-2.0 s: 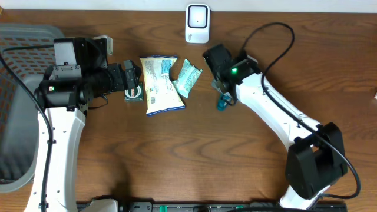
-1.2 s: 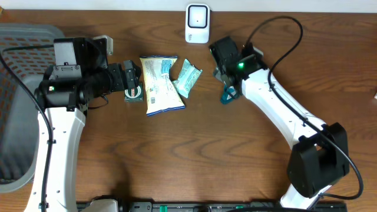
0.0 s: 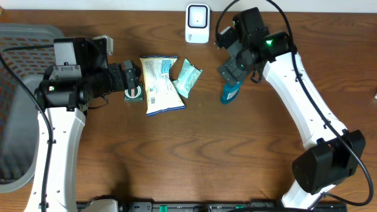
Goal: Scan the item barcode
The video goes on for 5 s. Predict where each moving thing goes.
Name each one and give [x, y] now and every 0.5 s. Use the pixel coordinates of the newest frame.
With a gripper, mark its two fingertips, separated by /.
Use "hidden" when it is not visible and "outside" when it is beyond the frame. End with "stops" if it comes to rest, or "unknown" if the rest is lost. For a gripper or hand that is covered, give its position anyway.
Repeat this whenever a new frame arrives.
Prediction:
blue mouthwash bottle: [232, 88] [232, 88] [232, 88] [232, 88] [232, 88] [226, 82] [223, 79] [224, 80] [226, 82] stops
robot's right gripper: [224, 76]/[246, 57] [224, 80]/[243, 70] [227, 84]/[242, 76] [228, 83]/[240, 78] [230, 82]/[237, 79] [228, 73]/[234, 72] [225, 71]/[231, 72] [226, 74]/[232, 76] [229, 76]/[236, 78] [227, 71]/[238, 74] [224, 68]/[239, 71]

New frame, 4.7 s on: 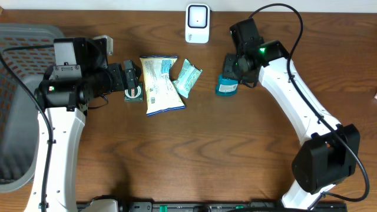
robot's right gripper: [226, 71]/[239, 74] [222, 61]/[239, 65] [229, 56]/[247, 57] [225, 76]/[246, 69] [223, 78]/[242, 73] [220, 82]/[243, 66] [218, 85]/[236, 65] [224, 87]/[238, 71] [222, 88]/[232, 73] [223, 91]/[229, 82] [219, 84]/[226, 75]

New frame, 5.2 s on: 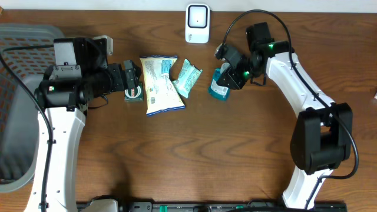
blue mouthwash bottle: [221, 83] [218, 76] [215, 68] [216, 59] [214, 58] [211, 59] [199, 53] [205, 32] [204, 16] [218, 11] [221, 12]
robot's right gripper: [218, 82]/[223, 77] [217, 80]/[222, 76] [217, 64]/[220, 62] [224, 48]/[225, 49] [224, 47]/[224, 49] [224, 46]/[223, 48] [201, 44]/[203, 44] [207, 24]/[214, 23] [202, 8]/[209, 4] [205, 10]/[211, 5] [188, 17]/[193, 13]

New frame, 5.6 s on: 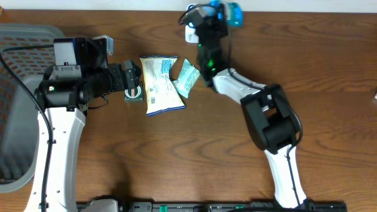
blue mouthwash bottle: [224, 13] [306, 28] hidden [376, 77] [376, 81] [376, 85] [376, 88] stops
robot's right gripper: [218, 9]/[224, 6] [305, 11]/[314, 10] [374, 41]/outside outside outside outside outside outside [298, 32]/[317, 45] [223, 42]/[245, 45] [192, 58]/[212, 64]

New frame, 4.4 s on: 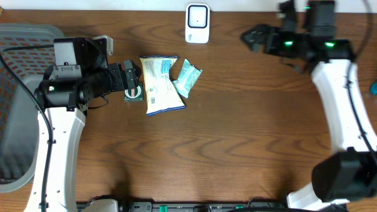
robot's right gripper: [236, 38]/[258, 42] [194, 55]/[214, 60] [187, 70]/[205, 77] [184, 76]/[201, 83] [181, 75]/[197, 81] [188, 79]/[188, 79] [199, 71]/[199, 71] [190, 69]/[206, 76] [180, 74]/[202, 78] [185, 74]/[204, 78] [184, 76]/[193, 78]

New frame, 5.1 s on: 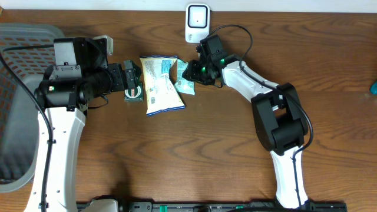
small mint-green packet: [184, 77] [184, 78] [189, 70] [199, 55] [203, 61] [200, 55] [200, 55] [201, 55] [213, 57] [237, 67] [250, 79]
robot's right gripper: [184, 76]/[191, 78] [187, 77]/[187, 77] [185, 65]/[185, 65] [205, 55]/[205, 55] [206, 60]/[206, 60] [203, 54]/[203, 54] [203, 54]/[203, 54] [205, 55]/[205, 55] [207, 55]/[207, 55] [254, 61]/[254, 61] [264, 85]/[264, 85]

